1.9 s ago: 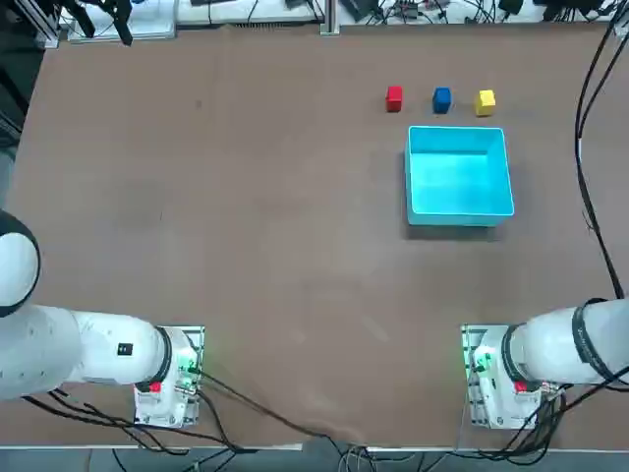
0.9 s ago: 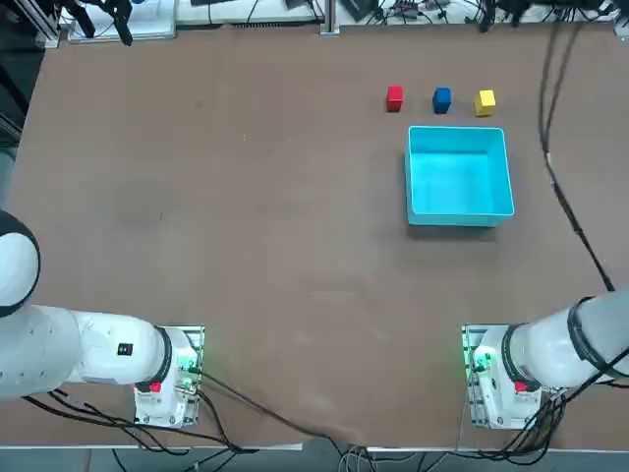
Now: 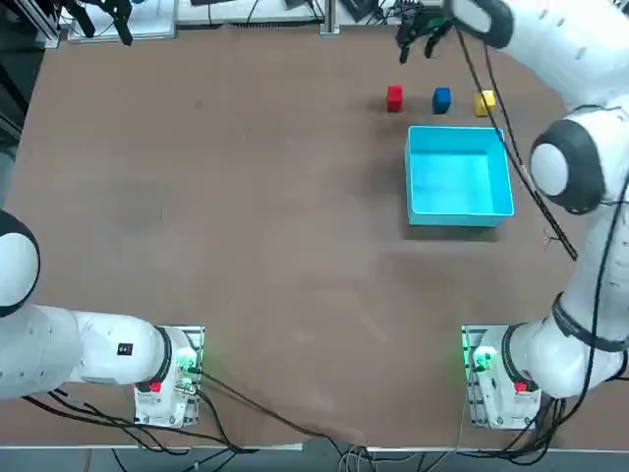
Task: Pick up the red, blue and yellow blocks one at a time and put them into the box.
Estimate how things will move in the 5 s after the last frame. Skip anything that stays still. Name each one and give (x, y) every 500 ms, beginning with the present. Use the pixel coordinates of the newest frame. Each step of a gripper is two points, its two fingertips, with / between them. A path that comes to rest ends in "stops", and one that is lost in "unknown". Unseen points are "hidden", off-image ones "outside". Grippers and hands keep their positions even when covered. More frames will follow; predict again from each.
red block: (394, 98) (394, 98) (394, 98) (394, 98) (394, 98) (394, 98) (394, 98) (394, 98) (397, 93) (410, 78) (430, 87)
right gripper: (403, 63)/(429, 57) (388, 77)/(412, 72) (386, 86)/(409, 81) (383, 90)/(407, 87) (382, 93)/(405, 91) (382, 94)/(405, 93) (382, 96)/(406, 95) (384, 99)/(405, 98) (387, 94)/(407, 93) (400, 79)/(420, 77) (419, 88)/(441, 86)

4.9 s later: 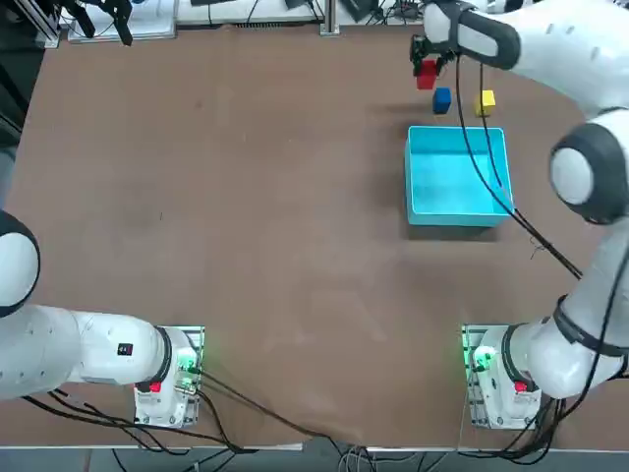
red block: (427, 75) (441, 122) (442, 163) (438, 178) stops
right gripper: (416, 76)/(437, 74) (430, 124)/(451, 121) (431, 165)/(453, 162) (428, 179)/(450, 176) (429, 162)/(454, 158) (433, 124)/(461, 120) (436, 97)/(463, 93) (434, 95)/(458, 90) (429, 95)/(452, 89) (430, 100)/(451, 93) (431, 101)/(451, 94)

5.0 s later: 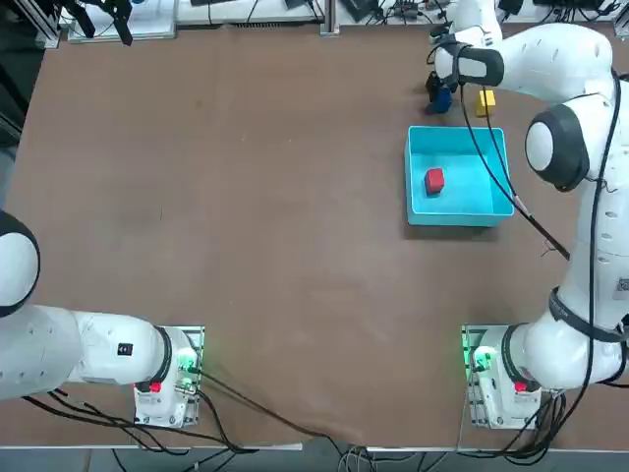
blue block: (442, 100) (442, 100) (449, 93) (461, 92) (469, 133) (469, 167) (464, 177) (455, 180) stops
right gripper: (431, 101)/(451, 94) (431, 102)/(452, 95) (438, 96)/(459, 87) (449, 95)/(472, 86) (457, 136)/(480, 128) (458, 169)/(480, 162) (453, 179)/(474, 171) (447, 175)/(472, 170) (454, 135)/(481, 130) (470, 111)/(495, 106) (487, 95)/(511, 90)

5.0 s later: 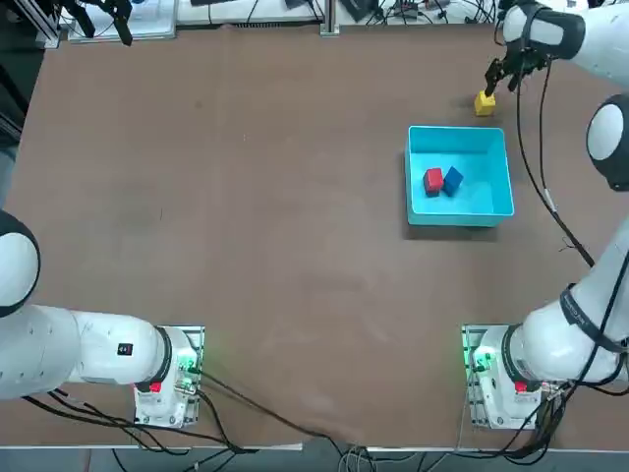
yellow block: (485, 102) (485, 102) (485, 102) (486, 101) (494, 91) (500, 104) (497, 142) (495, 162) (484, 179) (479, 181) (478, 181)
right gripper: (487, 95)/(511, 90) (482, 99)/(505, 93) (476, 103)/(498, 95) (475, 104)/(496, 95) (483, 94)/(505, 84) (488, 106)/(511, 96) (485, 144)/(509, 134) (484, 164)/(507, 154) (482, 169)/(506, 163) (486, 160)/(510, 156) (508, 110)/(535, 105)

